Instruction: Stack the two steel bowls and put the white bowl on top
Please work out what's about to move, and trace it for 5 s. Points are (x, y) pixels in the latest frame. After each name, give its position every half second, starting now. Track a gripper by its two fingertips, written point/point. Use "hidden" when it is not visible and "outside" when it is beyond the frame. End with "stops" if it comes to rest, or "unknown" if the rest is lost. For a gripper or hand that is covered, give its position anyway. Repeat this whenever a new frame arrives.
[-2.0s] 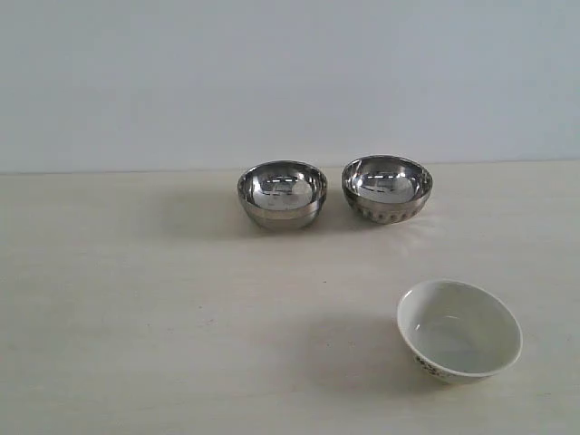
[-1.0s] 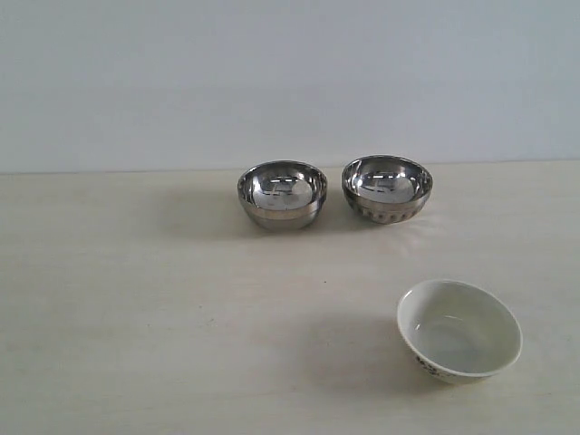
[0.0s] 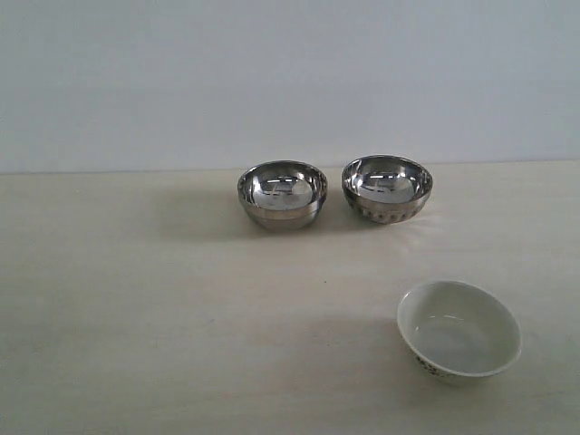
plain steel bowl: (282, 195) (282, 195) (282, 195) (282, 195) (282, 195) (288, 196) (298, 198) (299, 202) (270, 216) (258, 245) (263, 257)
robot's right gripper: outside (552, 234)/(552, 234) (439, 146)/(456, 146) (299, 213)/(311, 206) (268, 217)/(293, 193) (261, 218)/(282, 195) (269, 222)/(278, 212) (263, 221)/(264, 221) (236, 242)/(237, 241) (214, 271)/(214, 271) (222, 290)/(224, 288)

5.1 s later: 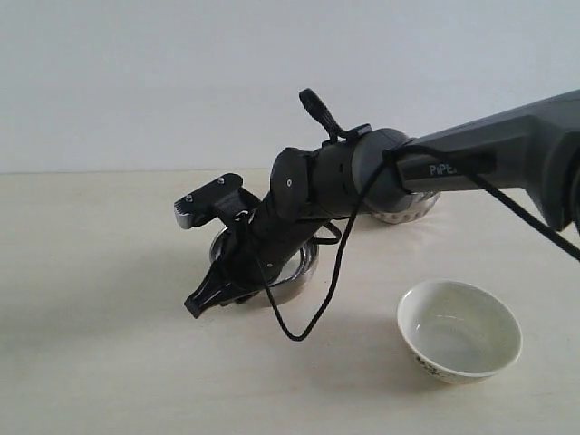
plain steel bowl: (264, 259) (264, 259) (264, 259) (264, 259) (264, 259) (264, 259) (264, 259) (264, 259) (264, 259) (262, 266) (260, 273)
dimpled steel bowl: (396, 188) (396, 188) (396, 188) (396, 188) (392, 190) (379, 177) (362, 148) (271, 186) (242, 217) (247, 234) (253, 251)
robot's right gripper: (216, 299)/(229, 289) (240, 192)/(271, 181) (413, 130)/(444, 134) (430, 162)/(460, 164) (421, 198)/(446, 201) (422, 190)/(423, 190) (401, 149)/(403, 149) (300, 177)/(302, 178) (287, 211)/(289, 211) (290, 234)/(291, 234) (294, 239)/(295, 239)

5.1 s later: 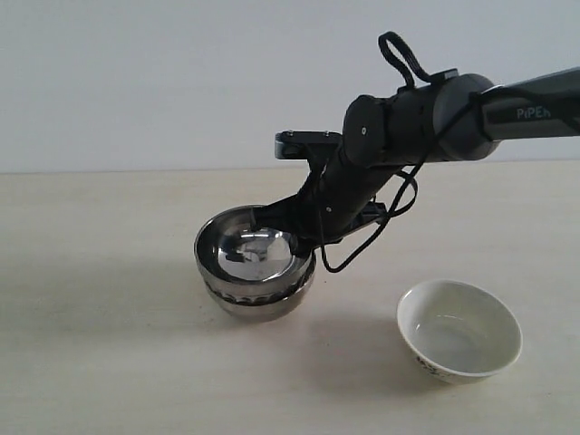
plain steel bowl: (259, 275) (257, 281) (256, 286) (256, 291) stops
dimpled steel bowl: (254, 255) (251, 261) (252, 268) (254, 275) (256, 278) stops
robot's right gripper: (295, 247)/(297, 247) (293, 258)/(295, 257) (283, 258)/(304, 255) (295, 252)/(300, 252) (281, 262)/(319, 256) (290, 232)/(311, 228) (304, 251)/(314, 248) (305, 251)/(305, 251) (290, 227)/(323, 223) (424, 229)/(463, 228) (463, 282)/(502, 282)

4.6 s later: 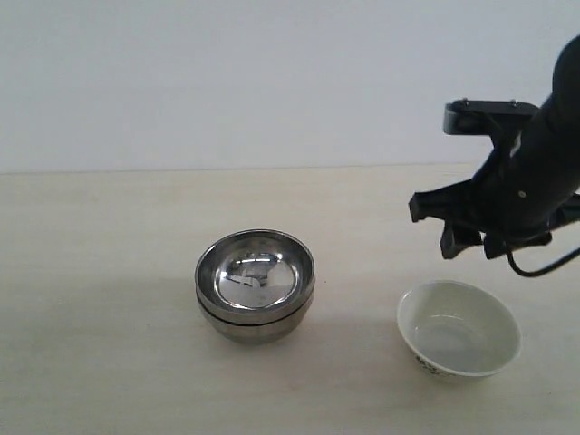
white ceramic bowl: (459, 331) (459, 331) (447, 328) (435, 298) (391, 245) (316, 216) (253, 241) (249, 246) (252, 247) (252, 247) (256, 254)
robot's right gripper: (443, 251)/(483, 251) (484, 284)/(524, 285) (486, 329)/(525, 329) (488, 313)/(489, 313) (451, 246)/(451, 246) (355, 205)/(355, 205) (299, 240)/(299, 240) (294, 246)/(294, 246) (295, 248)/(296, 248) (295, 250)/(296, 250) (300, 254)/(300, 254)

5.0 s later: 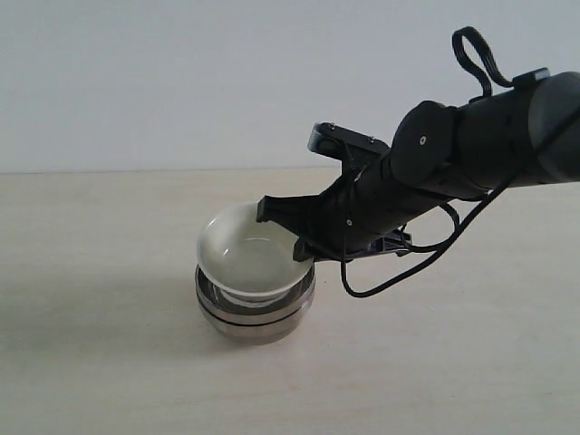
white ceramic bowl: (256, 254) (256, 274) stops
robot's right gripper: (300, 254)/(300, 254) (288, 253)/(312, 259) (297, 214)/(331, 220) (373, 197)/(373, 197) (406, 206)/(406, 206) (432, 210)/(433, 210) outside outside outside outside outside

